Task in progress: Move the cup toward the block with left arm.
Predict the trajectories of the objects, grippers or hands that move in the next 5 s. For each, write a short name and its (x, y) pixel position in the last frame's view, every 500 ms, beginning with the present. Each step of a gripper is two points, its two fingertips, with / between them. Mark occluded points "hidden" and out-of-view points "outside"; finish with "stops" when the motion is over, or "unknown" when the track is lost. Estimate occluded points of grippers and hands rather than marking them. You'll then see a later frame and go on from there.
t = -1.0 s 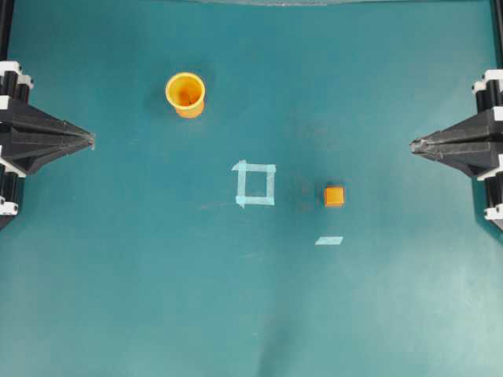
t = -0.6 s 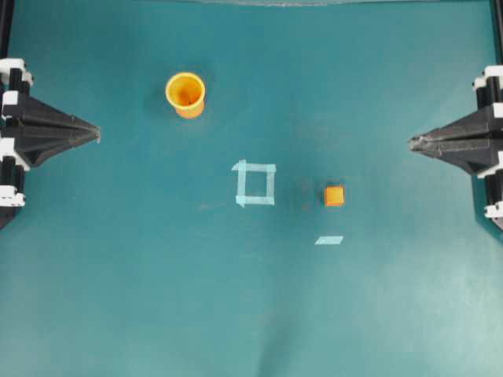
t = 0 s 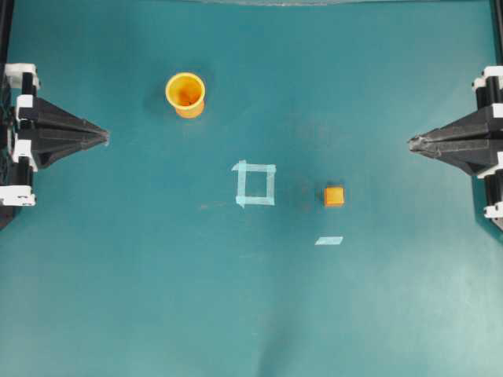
orange plastic cup: (186, 95) (186, 95) (186, 95) (186, 95) (186, 95) (186, 95) (185, 95) (184, 93) (189, 93) (238, 113) (289, 137)
robot's left gripper: (101, 130)/(101, 137) (103, 137)/(103, 148) (102, 99)/(107, 151) (124, 75)/(136, 129) (150, 79)/(170, 121) (169, 83)/(188, 123) (192, 80)/(211, 118) (200, 82)/(215, 110) (202, 84)/(216, 114) (250, 104)/(259, 140) (308, 121)/(315, 161)
robot's right gripper: (422, 154)/(420, 134) (415, 157)/(413, 137) (412, 159)/(410, 139) (411, 162)/(409, 142) stops

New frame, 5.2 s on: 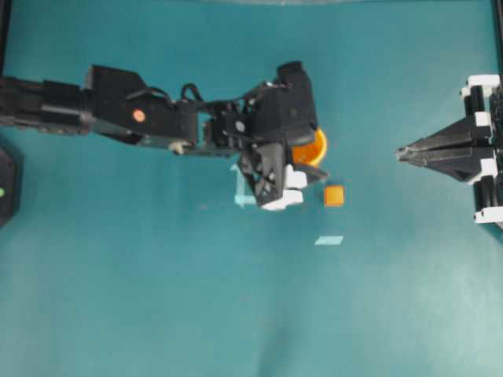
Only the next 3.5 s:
orange plastic cup: (307, 146) (342, 170) (362, 179) (361, 185) (357, 184) (351, 179) (350, 176) (349, 174)
robot's left gripper: (322, 133)/(327, 174) (356, 158)/(360, 198) (377, 167)/(381, 207) (378, 172)/(381, 213) (372, 174)/(375, 214) (366, 168)/(370, 208) (366, 162)/(370, 201) (363, 163)/(367, 202)

